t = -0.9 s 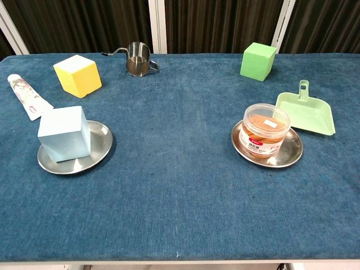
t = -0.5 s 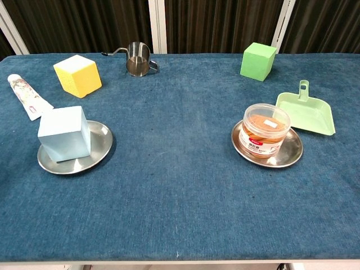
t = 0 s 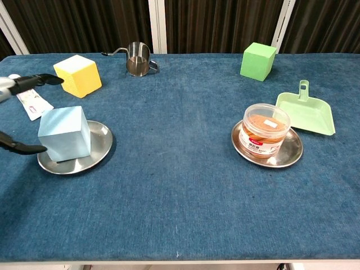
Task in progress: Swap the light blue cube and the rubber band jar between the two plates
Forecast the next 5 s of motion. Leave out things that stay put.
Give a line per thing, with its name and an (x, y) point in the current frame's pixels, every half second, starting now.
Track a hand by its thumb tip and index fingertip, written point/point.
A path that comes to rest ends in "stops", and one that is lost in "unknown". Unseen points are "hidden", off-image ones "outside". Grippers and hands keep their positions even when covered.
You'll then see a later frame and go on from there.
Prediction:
light blue cube: (65, 134) (76, 118) (146, 114) (159, 114) (159, 115) (159, 115) (159, 115) (159, 115) (159, 115) (159, 115) (162, 110)
clear rubber band jar: (264, 131) (264, 131) (264, 131) (264, 131) (264, 131) (263, 129) (247, 132) (196, 170) (189, 177) stops
left robot hand: (46, 148)/(63, 81) (73, 130)/(77, 91) (143, 126)/(149, 89) (151, 133)/(168, 72) outside outside outside outside outside outside outside
right robot hand: outside outside outside outside (326, 144)/(285, 82) (265, 152)/(231, 104) (247, 154)/(219, 119) (199, 182)/(166, 140) (194, 136)/(158, 68) (171, 129)/(148, 74) (164, 126)/(148, 82)

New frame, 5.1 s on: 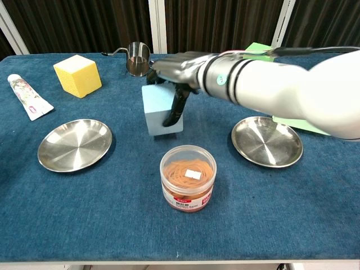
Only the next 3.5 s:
light blue cube: (163, 109) (243, 104) (273, 128) stops
clear rubber band jar: (188, 178) (188, 178) (188, 178) (188, 178) (188, 176) (188, 171) (120, 121) (65, 122)
left robot hand: outside outside outside outside (161, 211)/(203, 134) (177, 199)/(206, 143) (114, 147)/(137, 94) (60, 145)/(82, 97)
right robot hand: (164, 125)/(148, 83) (247, 125)/(225, 77) (284, 150)/(251, 94) outside outside outside outside outside

